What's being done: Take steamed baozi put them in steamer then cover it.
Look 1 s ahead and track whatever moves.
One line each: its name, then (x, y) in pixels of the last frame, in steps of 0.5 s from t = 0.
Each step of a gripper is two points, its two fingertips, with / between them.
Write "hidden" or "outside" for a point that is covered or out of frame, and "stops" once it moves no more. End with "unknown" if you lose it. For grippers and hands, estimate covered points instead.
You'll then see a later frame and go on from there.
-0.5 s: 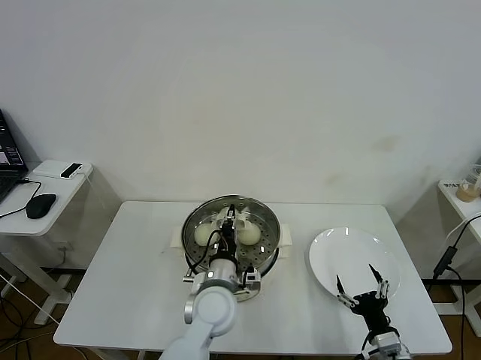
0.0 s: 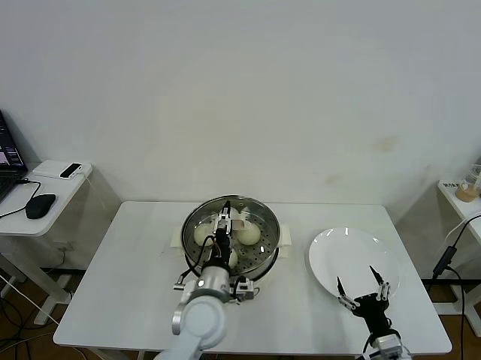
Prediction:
robot's left gripper: (229, 203)/(231, 220) (210, 211)/(219, 233) (138, 237)/(171, 250)

